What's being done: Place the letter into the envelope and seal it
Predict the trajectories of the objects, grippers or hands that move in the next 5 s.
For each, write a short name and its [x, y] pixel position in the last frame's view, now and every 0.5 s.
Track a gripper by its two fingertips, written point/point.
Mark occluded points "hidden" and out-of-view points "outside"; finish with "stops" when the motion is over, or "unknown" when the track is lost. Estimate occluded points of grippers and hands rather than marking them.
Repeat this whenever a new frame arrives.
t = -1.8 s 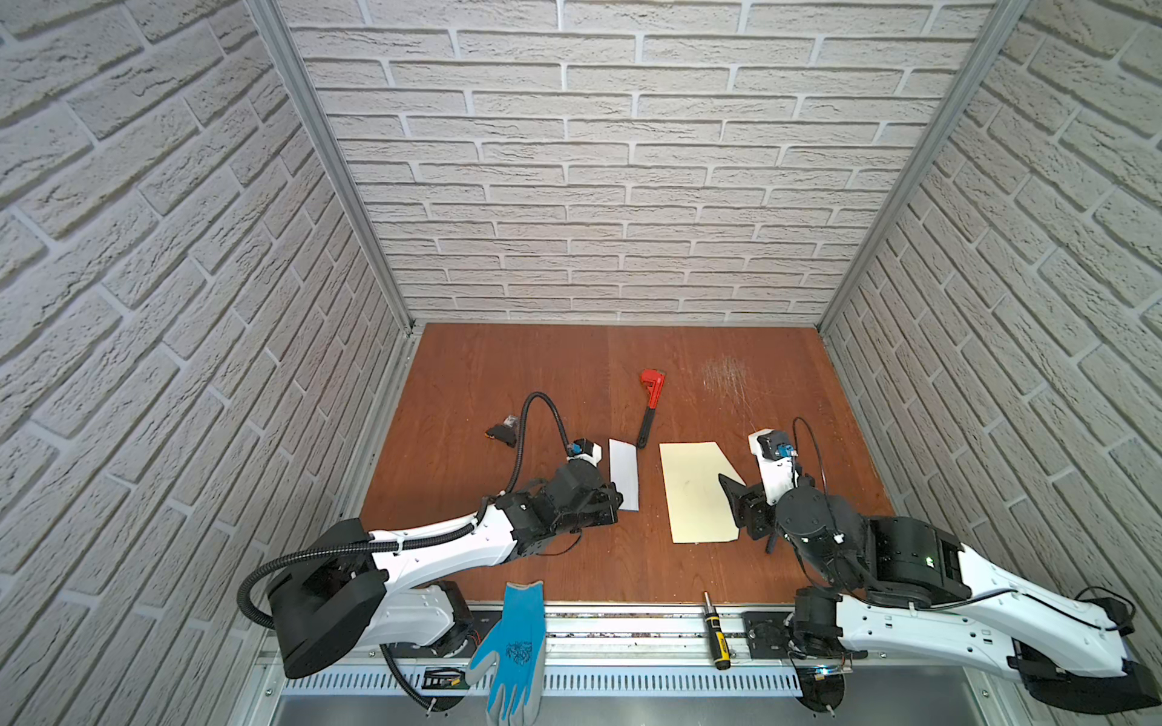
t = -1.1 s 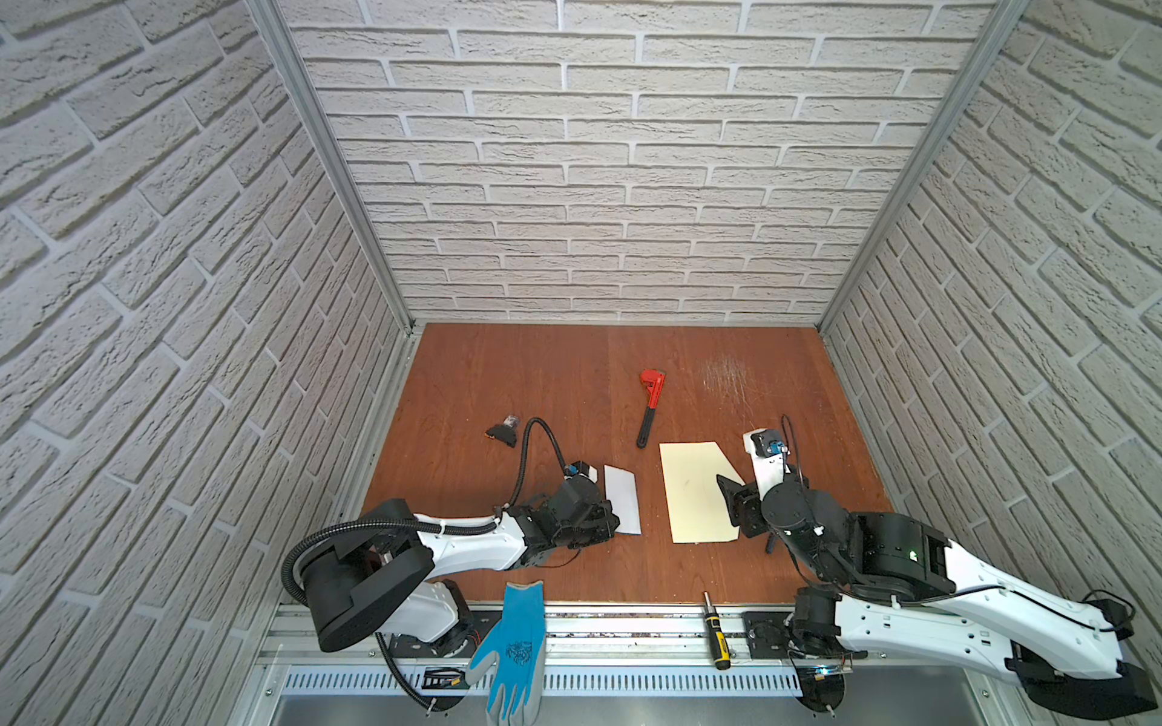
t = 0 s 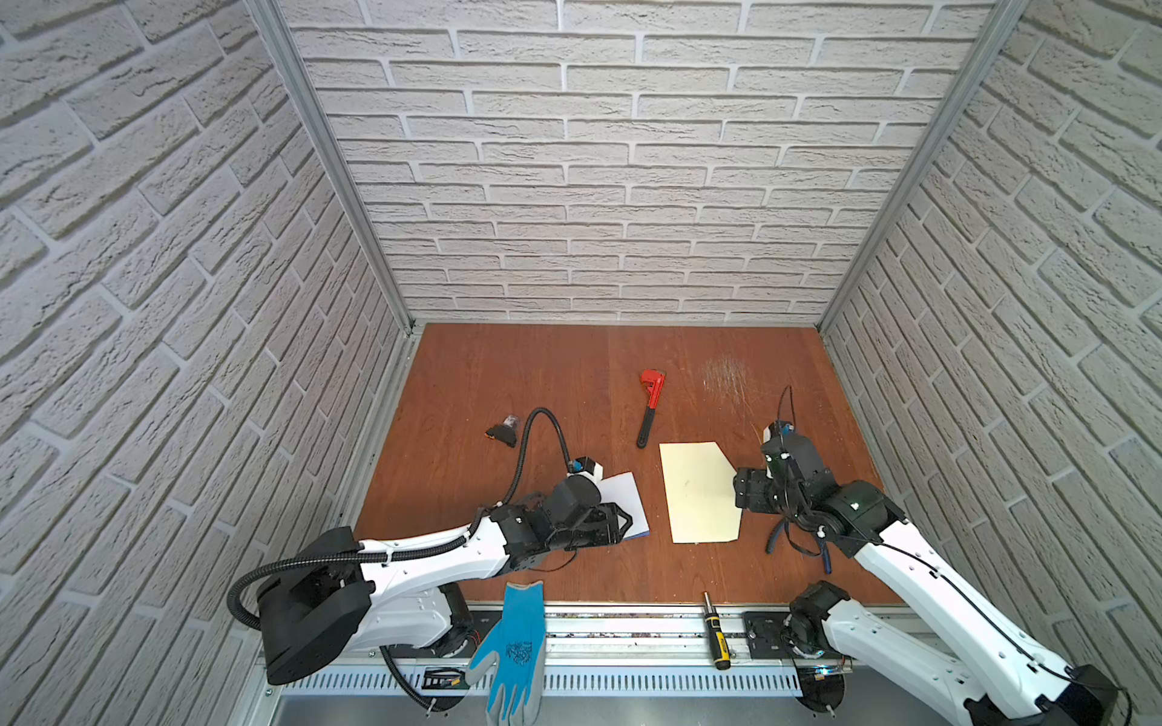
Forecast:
cream envelope: [699, 492] [699, 492] [699, 492] [689, 489] [685, 496] [686, 508] [689, 514] stops
left gripper: [632, 517]/[626, 528] [637, 514]/[632, 525] [636, 510]/[632, 519] [628, 509]/[624, 518] [623, 509]/[619, 518] [619, 508]/[616, 517] [617, 508]/[613, 517] [615, 508]/[611, 517] [613, 506]/[610, 515] [611, 506]/[607, 515] [604, 505]/[600, 514]
right gripper: [735, 476]/[737, 499] [729, 482]/[733, 499] [720, 490]/[726, 500] [717, 493]/[723, 502] [718, 498]/[723, 508] [719, 506]/[723, 517] [718, 515]/[723, 526] [715, 521]/[721, 532] [710, 517]/[715, 529] [686, 501]/[693, 517] [635, 505]/[640, 519]

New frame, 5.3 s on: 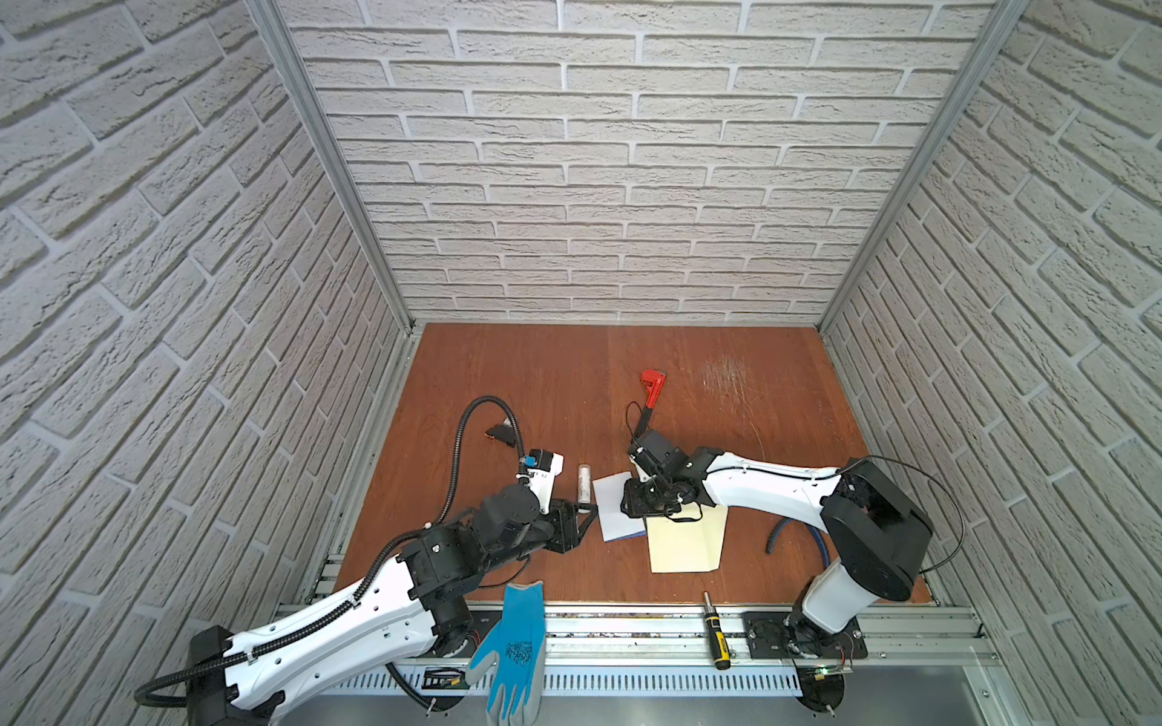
white folded letter: [619, 506] [614, 503] [616, 505] [616, 505] [613, 505] [630, 493] [652, 479] [669, 469] stops
left gripper: [599, 506]/[596, 515] [597, 505]/[594, 514] [596, 501]/[592, 510] [591, 502]/[589, 512] [590, 503]/[588, 512] [608, 492]/[606, 501] [630, 479]/[627, 487] [651, 465]/[647, 473] [661, 454]/[659, 462] stops
right gripper: [623, 503]/[628, 515] [628, 495]/[632, 508] [628, 477]/[635, 490] [618, 499]/[626, 510] [620, 504]/[626, 514] [638, 496]/[643, 504] [659, 484]/[664, 492] [675, 476]/[680, 483] [672, 477]/[676, 485] [674, 478]/[678, 486] [665, 481]/[668, 489]

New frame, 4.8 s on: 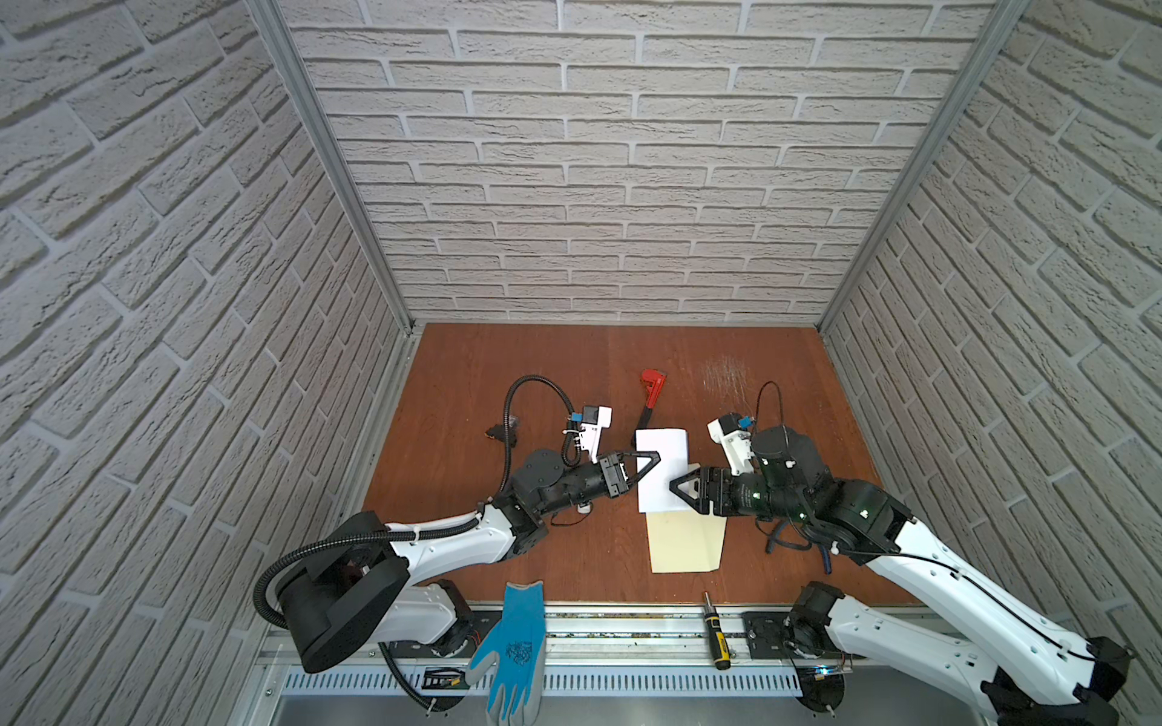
white folded letter: [663, 470] [668, 471] [671, 472] [702, 478] [719, 491] [717, 502] [713, 505] [711, 509] [706, 510] stops
left gripper: [659, 454]/[657, 461] [666, 454]/[664, 461] [669, 454]/[668, 461] [666, 463]/[665, 472] [665, 483]/[662, 493] [667, 489]/[662, 499] [669, 477]/[665, 486] stops
right gripper: [670, 481]/[674, 488] [657, 482]/[661, 490] [662, 479]/[666, 486] [696, 486]/[699, 495] [710, 500]/[714, 510] [706, 509]/[710, 518] [703, 509]/[707, 519] [703, 512]/[707, 521] [699, 510]/[704, 519] [693, 509]/[698, 518] [682, 508]/[693, 517]

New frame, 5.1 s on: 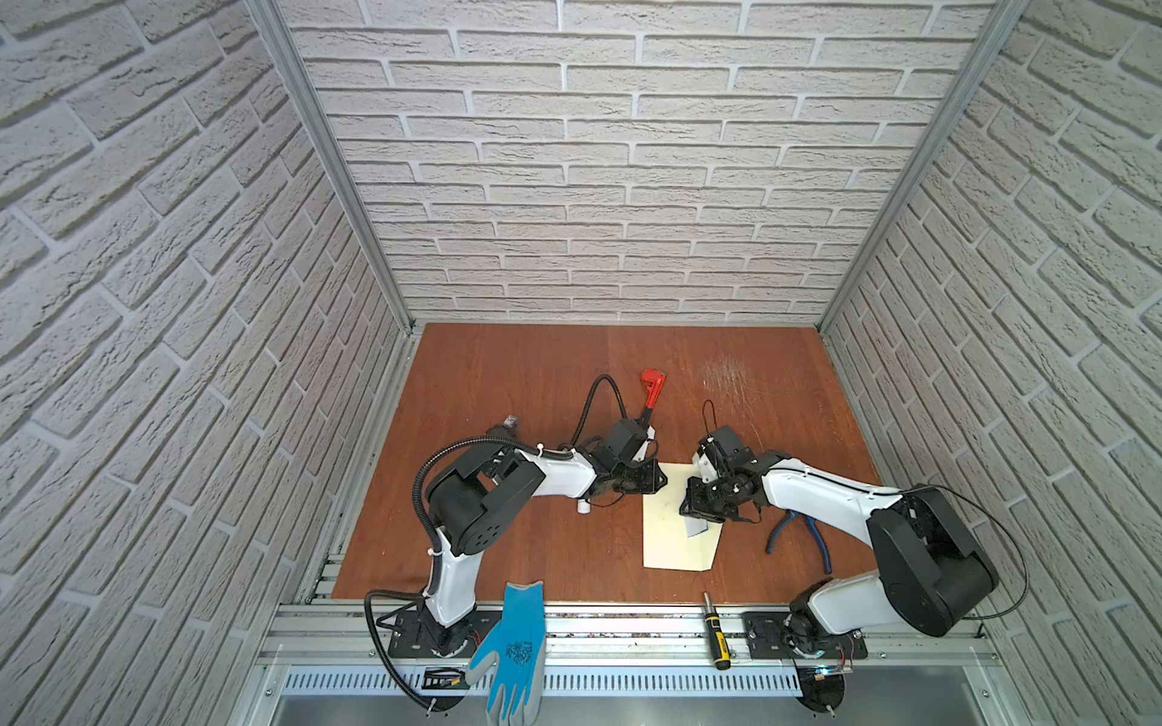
white folded letter: [699, 505] [701, 506] [701, 506] [701, 506] [701, 506] [697, 504] [686, 502] [674, 501] stops
left gripper: [668, 477]/[665, 486] [665, 481]/[661, 490] [662, 493]/[657, 502] [660, 498]/[654, 507] [658, 499]/[653, 508] [657, 499]/[652, 508] [657, 499]/[651, 508] [651, 494]/[646, 504] [638, 476]/[633, 489] [602, 476]/[591, 494] [595, 487]/[576, 492]
right gripper: [679, 508]/[692, 517] [692, 503]/[701, 514] [693, 501]/[701, 512] [691, 501]/[700, 512] [688, 502]/[698, 512] [680, 502]/[691, 509] [669, 500]/[680, 506] [662, 494]/[674, 502] [678, 479]/[686, 489] [694, 492]/[700, 505] [699, 506]/[704, 519]

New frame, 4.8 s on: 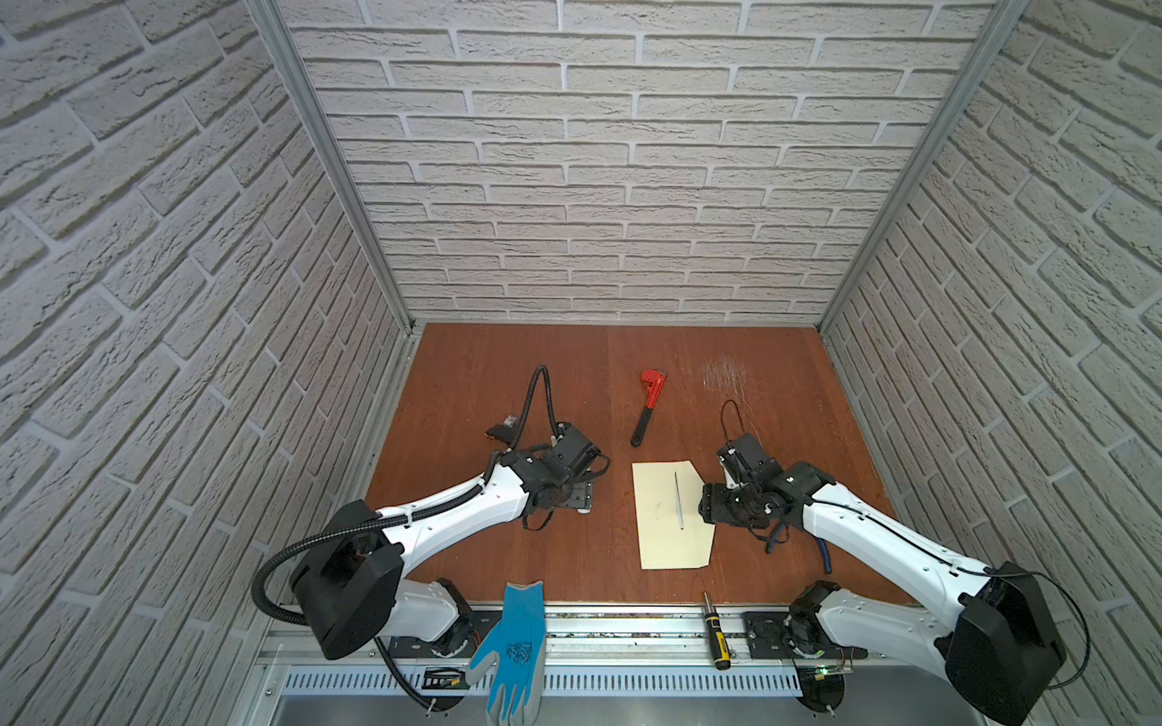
white glue stick: [585, 490] [583, 490] [579, 490] [606, 478] [627, 480] [637, 486] stops
clear glue cap: hidden hidden hidden [625, 459] [640, 469] [653, 477] stops
left gripper: [596, 486]/[576, 492] [594, 489]/[576, 492] [586, 494]/[572, 490] [615, 483]/[600, 478] [638, 488]/[625, 478] [650, 494]/[637, 481] [653, 495]/[641, 482] stops
right gripper: [699, 506]/[704, 519] [698, 506]/[703, 519] [697, 505]/[704, 517] [683, 476]/[690, 488] [656, 468]/[661, 478] stops

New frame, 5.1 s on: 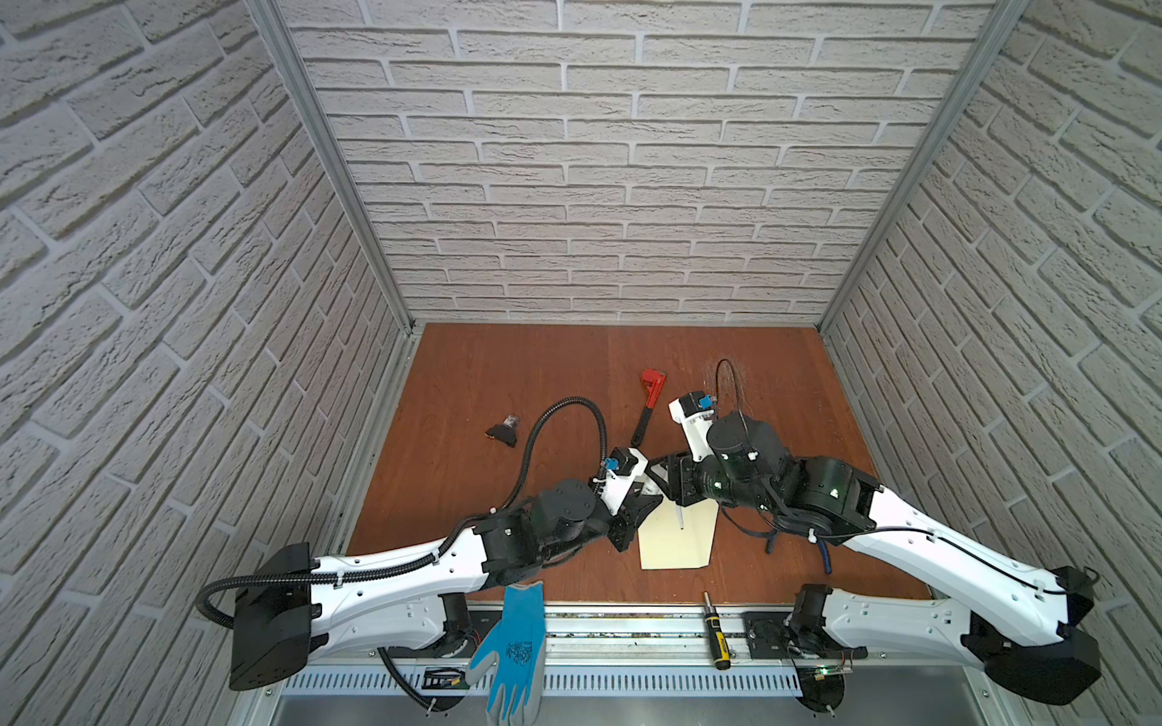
white glue stick: [645, 488] [643, 488] [643, 488] [643, 488] [632, 493] [630, 491] [629, 486] [625, 482] [618, 472] [611, 460] [603, 448]
clear glue cap: [659, 476] [657, 476] [659, 472] [666, 455] hidden hidden hidden hidden hidden hidden [704, 448]
left gripper: [659, 497]/[645, 485] [657, 497]/[643, 485] [657, 497]/[642, 485] [656, 497]/[639, 485] [645, 502]/[627, 490] [645, 498]/[625, 489] [642, 493]/[622, 484] [639, 489]/[618, 480] [633, 477]/[614, 470] [625, 464]/[609, 458] [617, 450]/[605, 446]
right gripper: [646, 466]/[655, 483] [645, 466]/[654, 483] [646, 463]/[655, 479] [653, 448]/[660, 462] [701, 416]/[707, 436] [696, 429]/[704, 441] [692, 441]/[707, 449] [690, 443]/[710, 452] [667, 458]/[684, 469] [637, 477]/[652, 490] [608, 495]/[619, 512]

